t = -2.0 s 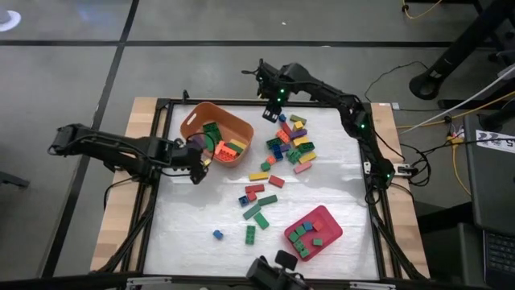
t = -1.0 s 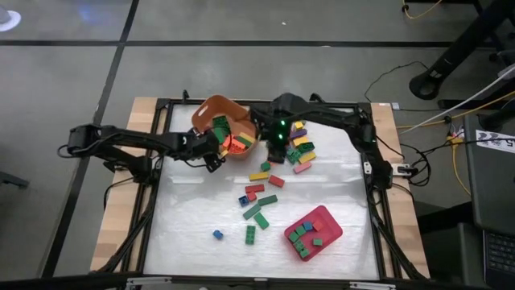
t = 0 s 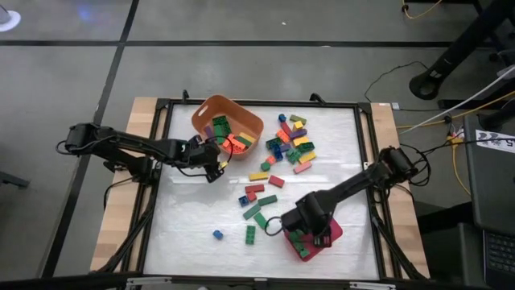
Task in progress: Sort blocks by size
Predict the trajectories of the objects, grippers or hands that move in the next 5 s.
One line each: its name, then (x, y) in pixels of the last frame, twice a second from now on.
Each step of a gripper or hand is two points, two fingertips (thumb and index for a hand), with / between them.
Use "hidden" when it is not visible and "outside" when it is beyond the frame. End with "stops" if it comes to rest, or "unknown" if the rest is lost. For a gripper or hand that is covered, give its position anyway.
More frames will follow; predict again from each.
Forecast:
yellow block: (298, 126) (298, 126) hidden (298, 126) (298, 126) (298, 126) hidden hidden hidden hidden (246, 129)
robot's right gripper: (323, 230)/(322, 221) (319, 221)/(318, 207) (302, 163)/(302, 151) (301, 122)/(308, 115) (295, 117)/(304, 111) (295, 125)/(303, 119) (295, 129)/(303, 124) (294, 125)/(299, 122) (274, 100)/(279, 97) (245, 111)/(249, 106) (246, 115)/(251, 107)

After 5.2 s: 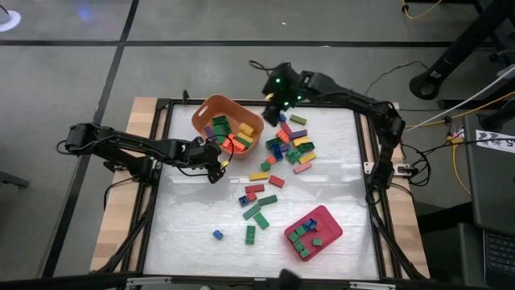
long purple block: (299, 134) (299, 134) (299, 134) (299, 134) hidden hidden hidden hidden hidden hidden (249, 118)
robot's right gripper: (263, 114)/(267, 106) (294, 112)/(298, 105) (296, 119)/(300, 111) (301, 127)/(305, 120) (299, 138)/(300, 130) (296, 139)/(296, 130) (294, 140)/(295, 131) (294, 142)/(294, 133) (294, 138)/(294, 135) (280, 125)/(281, 121) (244, 120)/(244, 114)

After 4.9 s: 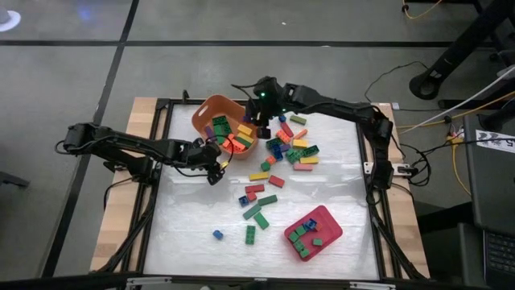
small blue brick: (218, 234) (218, 234) (218, 234) (218, 234) (220, 234) (235, 235) (264, 235) (293, 235) (304, 237) stops
long purple block: (250, 118) (248, 127) (249, 134) stops
robot's left gripper: (218, 158)/(223, 167) (218, 184)/(219, 195) (224, 211)/(219, 223) (223, 228)/(217, 239) (223, 229)/(218, 238) (236, 229)/(234, 233) (268, 221)/(266, 224) (301, 233)/(298, 238) (307, 229)/(303, 240) (265, 228)/(264, 238) (246, 226)/(252, 232)
robot's right gripper: (248, 120)/(248, 115) (243, 122)/(243, 114) (247, 123)/(247, 112) (259, 133)/(258, 121) (277, 150)/(275, 138) (282, 158)/(278, 146) (308, 183)/(306, 172) (316, 198)/(317, 186) (317, 206)/(318, 195) (302, 211)/(302, 199) (295, 205)/(294, 193)

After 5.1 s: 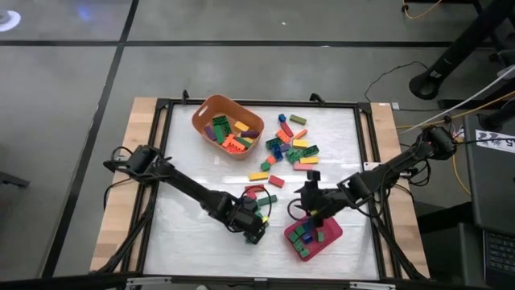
long green studded brick: (250, 235) (250, 235) (250, 235) (250, 235) hidden hidden hidden hidden hidden hidden (231, 126)
robot's left gripper: (246, 225)/(253, 231) (248, 226)/(255, 231) (249, 226)/(256, 231) (251, 228)/(258, 233) (252, 232)/(257, 239) (254, 230)/(255, 237) (257, 226)/(259, 233) (260, 172)/(261, 179) (244, 115)/(248, 121) (235, 111)/(240, 117) (236, 114)/(242, 122)
robot's right gripper: (295, 206)/(294, 193) (296, 208)/(295, 195) (296, 208)/(295, 195) (296, 208)/(295, 195) (296, 208)/(295, 195) (295, 203)/(295, 191) (295, 184)/(297, 173) (300, 168)/(301, 158) (298, 170)/(299, 160) (297, 173)/(297, 163) (297, 172)/(298, 166)

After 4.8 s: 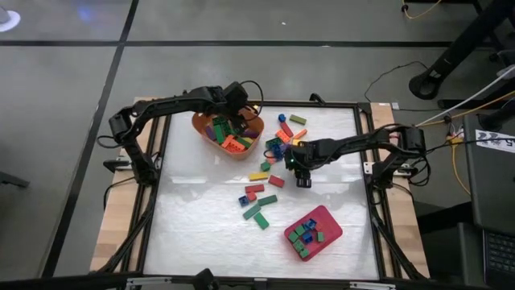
robot's left gripper: (236, 112)/(241, 120) (241, 122)/(245, 131) (229, 134)/(231, 141) (226, 133)/(226, 135) (229, 155)/(230, 159) (231, 180)/(233, 190) (240, 190)/(243, 201) (244, 193)/(247, 203) (243, 194)/(246, 203) (244, 200)/(245, 203) (289, 208)/(289, 211)
robot's right gripper: (297, 173)/(298, 163) (297, 172)/(297, 168) (274, 155)/(273, 150) (253, 128)/(253, 122) (248, 126)/(250, 118) (267, 127)/(267, 119) (287, 130)/(288, 121) (294, 135)/(295, 127) (298, 139)/(298, 130) (308, 140)/(307, 131) (317, 132)/(317, 124)

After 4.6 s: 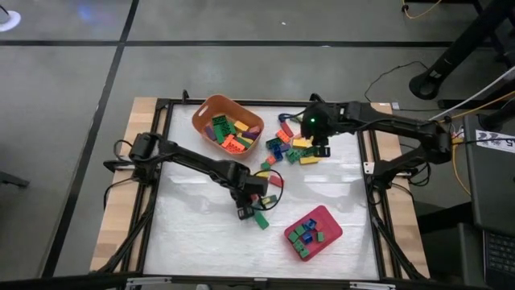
human hand: outside outside outside outside outside outside outside (416, 6)/(398, 18) (346, 7)/(331, 19) (235, 11)/(224, 26) (165, 30)/(155, 55)
robot's left gripper: (246, 200)/(247, 203) (294, 212)/(294, 216) (301, 228)/(299, 233) (303, 220)/(299, 232) (298, 220)/(293, 230) (299, 220)/(294, 231) (303, 218)/(298, 229) (302, 218)/(298, 229) (303, 218)/(299, 229) (305, 217)/(301, 228) (299, 208)/(296, 220)
robot's right gripper: (310, 138)/(309, 130) (318, 131)/(319, 123) (326, 144)/(327, 136) (318, 158)/(319, 151) (317, 159)/(318, 152) (309, 165)/(309, 157) (299, 191)/(299, 182) (300, 211)/(300, 201) (295, 219)/(295, 209) (302, 231)/(301, 221) (306, 210)/(307, 201)

